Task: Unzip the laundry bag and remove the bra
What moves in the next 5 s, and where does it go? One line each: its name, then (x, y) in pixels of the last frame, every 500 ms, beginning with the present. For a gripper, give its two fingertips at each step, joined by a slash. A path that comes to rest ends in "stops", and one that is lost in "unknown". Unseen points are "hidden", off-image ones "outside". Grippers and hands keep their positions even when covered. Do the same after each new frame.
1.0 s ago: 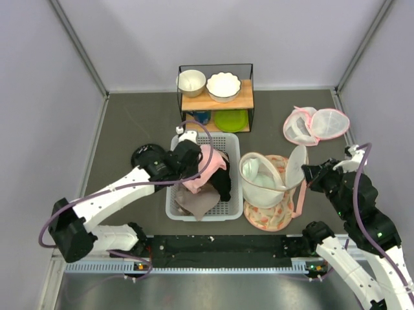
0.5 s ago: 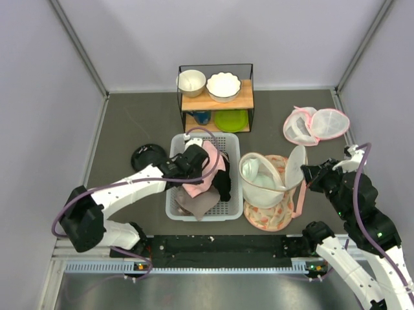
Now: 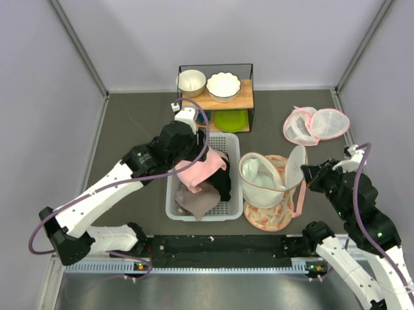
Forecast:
pale mint bra: (258, 176) (258, 176) (258, 176) (259, 178) (260, 177) (249, 142) (216, 126) (209, 139) (216, 146) (220, 152) (222, 151)
pink bra: (199, 168) (195, 168) (195, 168) (195, 168) (195, 168) (197, 168) (195, 168) (196, 171) (195, 173) (193, 175) (193, 169)
robot's left gripper: (192, 146)/(208, 149) (242, 159)/(256, 167) (244, 164)/(258, 173) (241, 165)/(260, 179) (255, 174)/(255, 174) (250, 135)/(250, 135) (210, 112)/(210, 112) (209, 132)/(209, 132) (213, 155)/(213, 155) (206, 163)/(219, 165) (202, 131)/(211, 132)

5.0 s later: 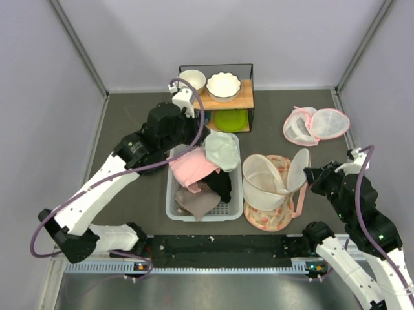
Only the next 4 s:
white mesh laundry bag: (272, 181) (273, 182) (274, 181) (298, 173) (304, 137) (315, 149) (328, 180) stops
robot's left gripper: (206, 130)/(210, 131) (219, 156)/(219, 156) (211, 157)/(216, 159) (202, 130)/(218, 135) (196, 136)/(213, 140) (190, 136)/(207, 140) (198, 140)/(214, 144) (198, 140)/(215, 144) (199, 143)/(216, 148)
robot's right gripper: (307, 168)/(307, 168) (307, 168)/(307, 168) (308, 166)/(308, 166) (324, 126)/(324, 126) (330, 85)/(330, 85) (360, 117)/(360, 118) (347, 120)/(370, 137) (283, 147)/(301, 155) (282, 167)/(300, 176)

